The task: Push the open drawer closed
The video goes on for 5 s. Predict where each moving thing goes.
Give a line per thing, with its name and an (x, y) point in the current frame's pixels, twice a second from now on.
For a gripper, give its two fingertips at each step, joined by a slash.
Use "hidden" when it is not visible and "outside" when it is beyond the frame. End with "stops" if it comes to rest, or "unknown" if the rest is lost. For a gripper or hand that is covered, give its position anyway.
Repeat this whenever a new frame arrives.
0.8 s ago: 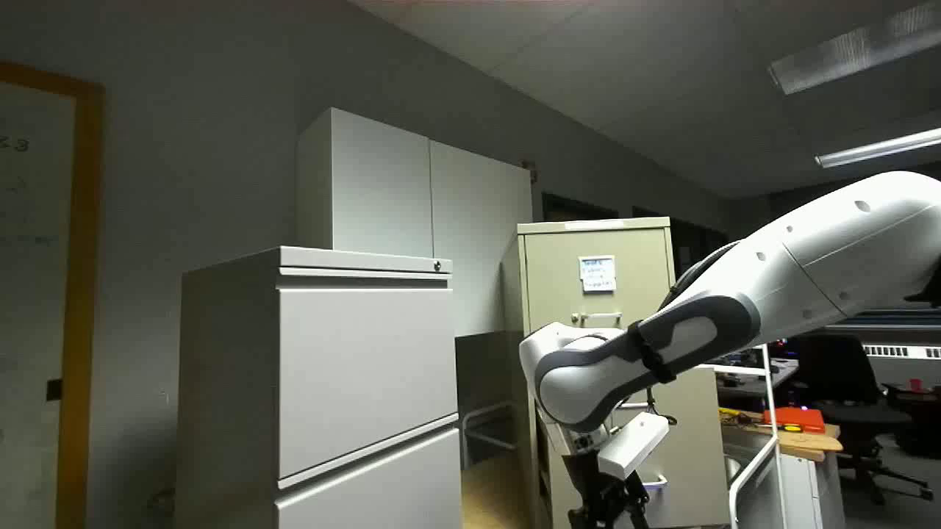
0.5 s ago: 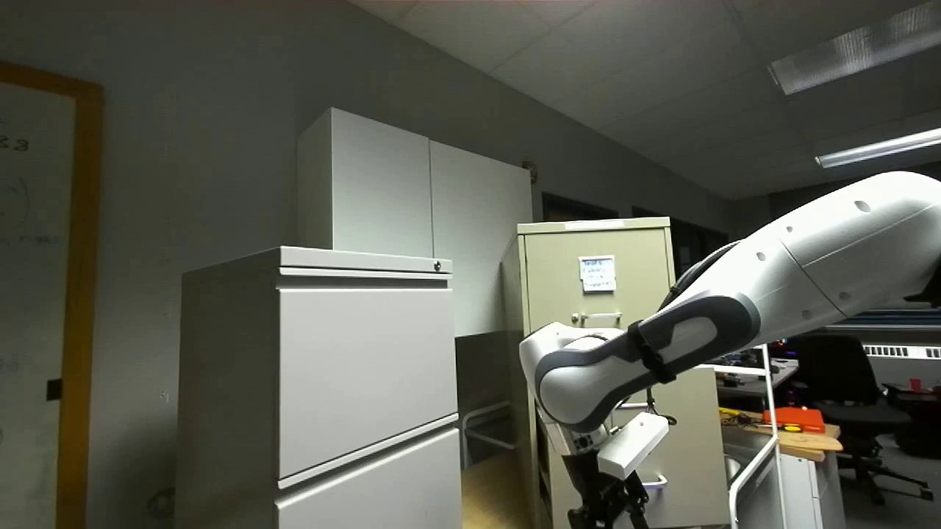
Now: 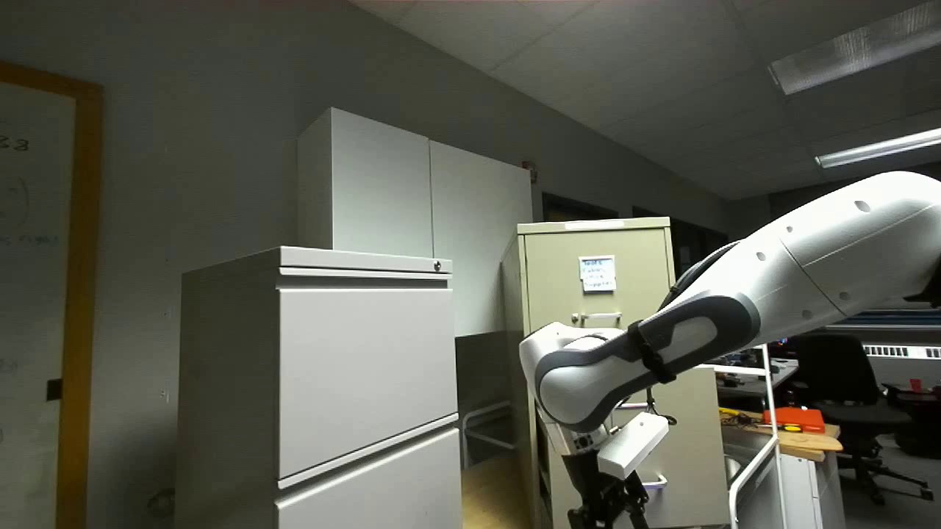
gripper: outside outside outside outside outside outside (640, 500)/(640, 500) (606, 441)/(606, 440) (579, 411)/(579, 410) (586, 420)/(585, 420) (603, 448)/(602, 448)

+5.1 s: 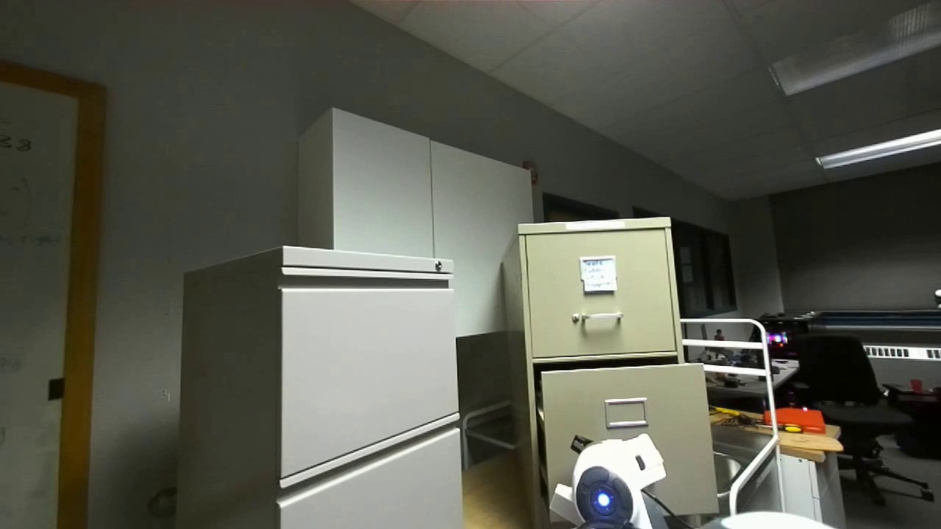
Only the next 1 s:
gripper: (605, 451)/(604, 451) (602, 451)/(602, 451) (582, 457)/(582, 457)

